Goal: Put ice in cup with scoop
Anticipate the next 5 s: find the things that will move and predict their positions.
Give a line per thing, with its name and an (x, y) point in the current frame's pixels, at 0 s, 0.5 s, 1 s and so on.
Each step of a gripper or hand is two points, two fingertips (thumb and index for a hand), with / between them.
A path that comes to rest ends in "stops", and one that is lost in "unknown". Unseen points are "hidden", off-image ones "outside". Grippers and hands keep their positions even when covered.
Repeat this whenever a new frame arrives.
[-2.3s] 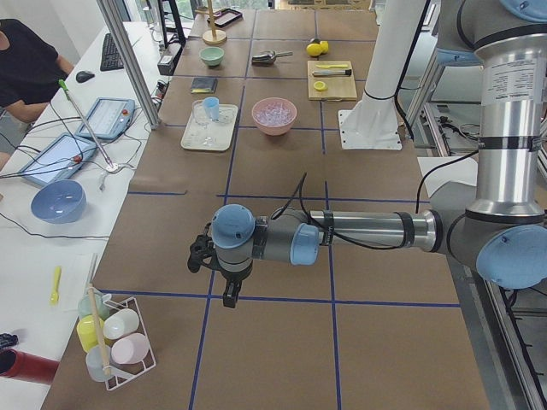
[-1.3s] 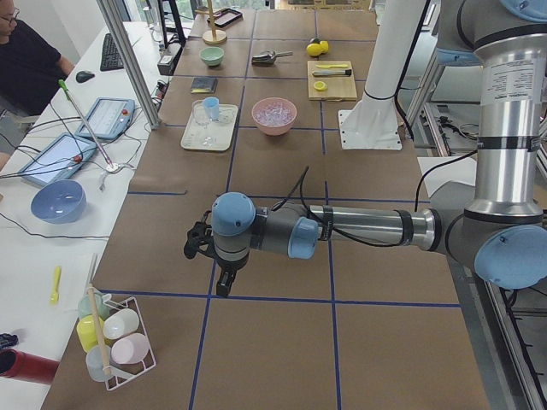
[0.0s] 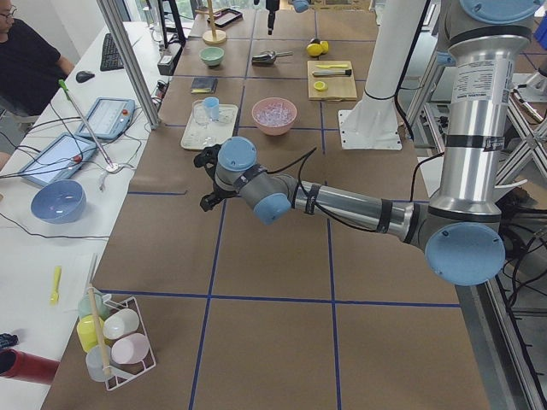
metal ice scoop: (268, 57) (268, 57) (268, 57) (268, 57) (268, 57) (268, 57) (268, 56) (268, 55) (260, 45) (250, 35) (242, 26)
robot's left gripper: (211, 211)/(233, 195) (212, 204)/(234, 189) (211, 203)/(235, 189) (211, 203)/(235, 189) (211, 203)/(235, 189) (211, 202)/(234, 188) (210, 201)/(234, 188) (211, 199)/(235, 186) (221, 189)/(244, 178) (225, 181)/(248, 170) (224, 170)/(247, 160)
robot's right gripper: (269, 32)/(271, 27) (276, 49)/(277, 43) (282, 57)/(282, 49) (285, 60)/(285, 52) (286, 62)/(286, 56) (286, 61)/(286, 56) (287, 60)/(287, 57) (288, 53)/(288, 51) (282, 41)/(282, 40) (276, 33)/(275, 32) (263, 28)/(261, 26)

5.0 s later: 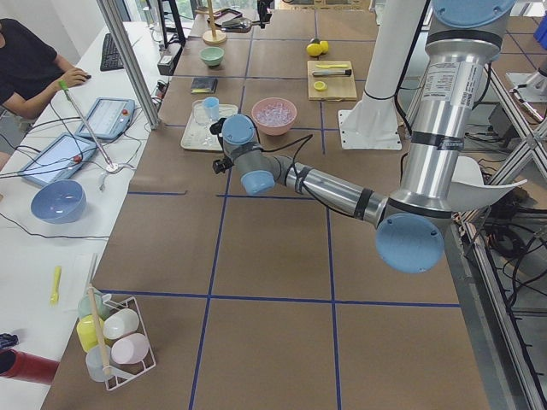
metal ice scoop: (241, 25) (253, 38) (265, 52) (269, 55) (270, 55) (271, 55) (271, 55) (271, 55) (271, 55) (271, 57) (270, 60)
robot's left gripper: (224, 170)/(246, 161) (233, 155)/(255, 147) (242, 136)/(264, 132) (260, 129)/(280, 126) (264, 132)/(283, 129) (265, 135)/(284, 133) (274, 142)/(293, 139) (277, 139)/(296, 136) (273, 136)/(292, 132) stops
robot's right gripper: (264, 28)/(262, 26) (264, 33)/(262, 30) (280, 37)/(276, 34) (285, 41)/(281, 40) stops

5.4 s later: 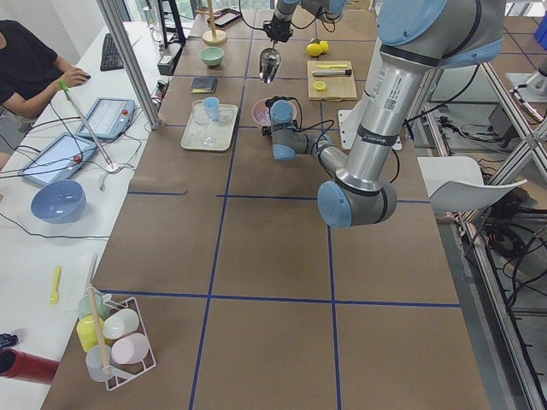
metal ice scoop: (270, 62) (271, 67) (271, 72) (272, 76) (271, 78) (270, 80) (271, 83) (273, 87) (275, 91) (276, 95) (276, 98)
robot's right gripper: (276, 41)/(272, 40) (270, 44)/(266, 43) (272, 49)/(268, 48) (272, 50)/(268, 50) (268, 52)/(264, 52) (268, 52)/(264, 52) (270, 53)/(266, 53) (272, 57)/(268, 57) (273, 60)/(269, 61) (274, 65)/(270, 66) (275, 70)/(271, 70)

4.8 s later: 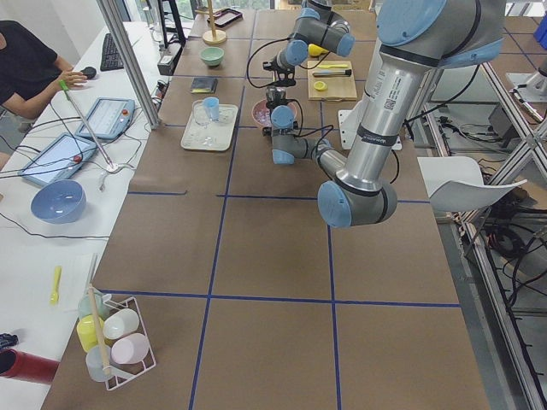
metal ice scoop: (276, 97) (276, 99) (276, 101) (275, 103) (274, 103) (272, 103) (270, 102) (269, 96) (268, 90) (261, 80) (257, 74)
robot's right gripper: (274, 68)/(270, 68) (275, 73)/(271, 73) (274, 80)/(270, 80) (274, 85)/(270, 85) (274, 86)/(270, 86) (273, 90)/(269, 90) (273, 90)/(269, 89) (273, 86)/(269, 85) (272, 81)/(268, 80) (271, 73)/(267, 72) (270, 70)/(266, 68)

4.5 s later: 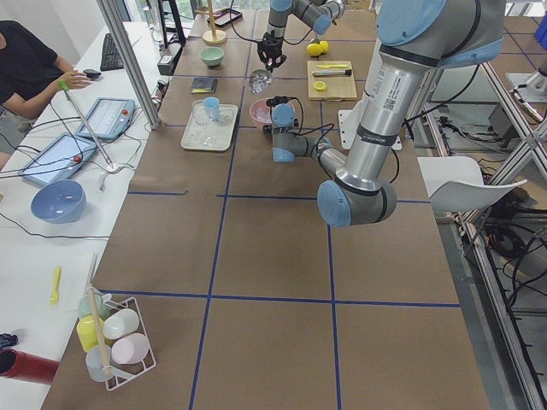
metal ice scoop: (261, 79) (256, 73) (251, 67) (245, 61) (235, 67) (226, 75) (226, 79) (226, 83) (226, 85) (225, 83) (224, 80)
hand on the right: (85, 86)/(92, 82) (85, 86)/(92, 82) (81, 85)/(87, 81) (76, 84)/(82, 80) (75, 84)/(82, 78) (76, 84)/(82, 77) (78, 83)/(85, 75) stops
robot's left gripper: (270, 131)/(289, 127) (269, 132)/(288, 128) (262, 138)/(282, 134) (251, 143)/(271, 138) (239, 144)/(261, 139) (228, 151)/(250, 145) (222, 156)/(244, 149) (221, 158)/(244, 151) (221, 159)/(243, 152) stops
robot's right gripper: (271, 73)/(267, 72) (270, 69)/(266, 68) (270, 66)/(266, 65) (266, 57)/(263, 55) (257, 62)/(254, 60) (247, 72)/(245, 69) (245, 77)/(242, 75) (248, 78)/(245, 76) (249, 75)/(247, 73) (248, 70)/(246, 68) (246, 63)/(243, 61)

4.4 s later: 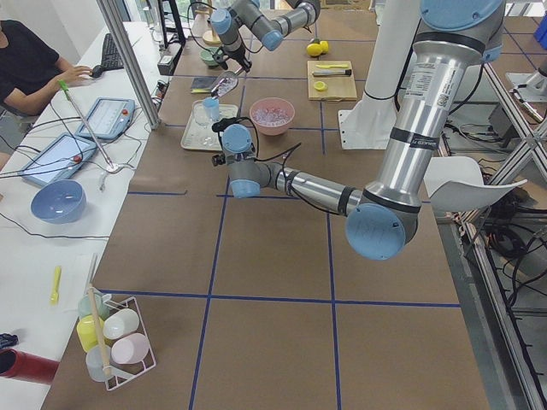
metal ice scoop: (226, 84) (225, 81) (224, 78) (223, 75) (226, 70) (231, 60) (236, 50) (240, 40) (238, 33) (237, 25) (245, 29)
black computer mouse: (96, 72) (88, 72) (81, 73) (79, 74) (83, 76) stops
robot's left gripper: (222, 162)/(244, 154) (222, 163)/(245, 155) (223, 163)/(245, 156) (223, 163)/(245, 155) (223, 164)/(245, 156) (218, 173)/(241, 165) (216, 181)/(238, 171) (201, 193)/(222, 181) (196, 206)/(215, 190) (196, 208)/(214, 191) (198, 214)/(215, 196)
robot's right gripper: (249, 71)/(246, 69) (246, 64)/(243, 62) (245, 61)/(242, 58) (245, 56)/(241, 53) (247, 52)/(244, 50) (256, 43)/(253, 41) (265, 36)/(262, 34) (261, 37)/(259, 34) (260, 34)/(258, 31) (261, 29)/(260, 27) (265, 31)/(266, 29)

